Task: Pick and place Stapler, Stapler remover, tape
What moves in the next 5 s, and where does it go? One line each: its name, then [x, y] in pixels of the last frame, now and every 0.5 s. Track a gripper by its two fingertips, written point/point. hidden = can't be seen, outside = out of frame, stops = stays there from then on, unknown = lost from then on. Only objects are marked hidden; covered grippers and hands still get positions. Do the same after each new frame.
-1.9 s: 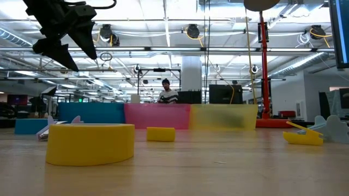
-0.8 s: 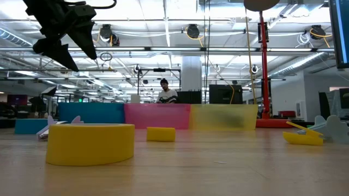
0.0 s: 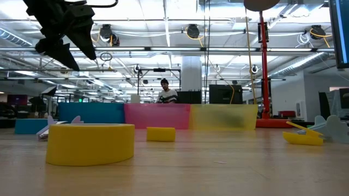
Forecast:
pale green stapler: hidden hidden hidden hidden hidden hidden hidden [247, 60] [227, 54] [203, 55] [198, 71]
robot's left gripper: [80, 71]/[96, 61] [81, 71]/[95, 61] [81, 71]/[95, 62] [81, 71]/[95, 62] [81, 71]/[95, 62] [87, 69]/[101, 58] [91, 67]/[105, 54] [96, 64]/[110, 50] [96, 64]/[110, 50] [97, 62]/[110, 51] [101, 63]/[110, 57]
robot's right gripper: outside outside outside outside outside outside outside [279, 71]/[273, 75] [211, 57]/[214, 63] [199, 48]/[203, 53] [192, 70]/[197, 72]

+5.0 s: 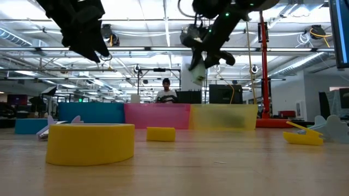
pale green stapler: [198, 72] [204, 88] [208, 101] [207, 104] [211, 114] [212, 119] stops
robot's right gripper: [193, 72]/[199, 74] [203, 98]/[209, 98] [204, 105]/[211, 105] [203, 108]/[210, 109] [205, 115]/[212, 116] [201, 122]/[208, 124] [199, 120]/[206, 124] [198, 120]/[206, 124] [196, 119]/[208, 124] [194, 105]/[208, 112] [207, 76]/[215, 81]

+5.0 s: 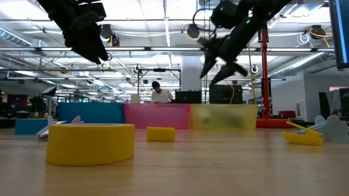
robot's left gripper: [101, 64]/[109, 61] [101, 64]/[110, 60] [101, 66]/[111, 58] [99, 64]/[97, 42] [91, 63]/[83, 38] stops
robot's right gripper: [204, 77]/[213, 83] [266, 73]/[270, 75] [286, 75]/[288, 76] [292, 76]/[293, 76] [323, 81]/[325, 82] outside outside [348, 97]/outside [344, 98]/outside [322, 99]/[333, 101] [318, 117]/[331, 119]

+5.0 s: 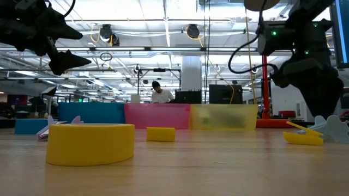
green tape roll: hidden hidden hidden [312, 123] [276, 112] [217, 93] [218, 105] [219, 116] [219, 120] stops
robot's right gripper: [318, 117]/[331, 119] [314, 130]/[329, 134] [316, 133]/[326, 134] [319, 132]/[323, 133] [240, 94]/[243, 96] [210, 98]/[213, 100] [209, 106]/[211, 107] [212, 108]/[216, 110] [222, 70]/[223, 79] [284, 54]/[276, 64] [306, 65]/[294, 73]

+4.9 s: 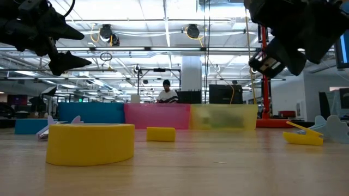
yellow staple remover: [304, 136] [304, 136] [304, 136] [304, 136] [304, 136] [304, 136] [290, 128] [254, 108] [219, 87] [223, 97] [224, 109]
robot's left gripper: [91, 64]/[85, 39] [90, 63]/[81, 36] [90, 62]/[80, 36] [90, 62]/[80, 36] [89, 61]/[77, 35] [88, 64]/[76, 38] [88, 64]/[76, 39] [88, 63]/[76, 37] [88, 63]/[76, 37] [90, 62]/[79, 36] [90, 62]/[80, 35]
robot's right gripper: [311, 63]/[298, 73] [300, 98]/[297, 102] [300, 100]/[299, 103] [297, 100]/[290, 112] [295, 118]/[288, 128] [302, 130]/[296, 137] [302, 138]/[298, 143] [257, 121]/[258, 123] [215, 87]/[218, 88] [220, 98]/[222, 98] [222, 105]/[227, 105]

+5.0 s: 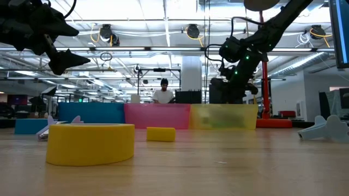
robot's left gripper: [90, 62]/[80, 35] [90, 62]/[80, 35] [90, 62]/[80, 35] [92, 55]/[82, 26] [93, 45]/[80, 14] [71, 49]/[64, 11] outside/[10, 27] outside outside outside outside
robot's right gripper: [222, 105]/[227, 105] [215, 94]/[221, 97] [212, 57]/[213, 63] [236, 39]/[236, 42] [254, 56]/[254, 59] [265, 58]/[265, 60] [268, 51]/[268, 53] stops

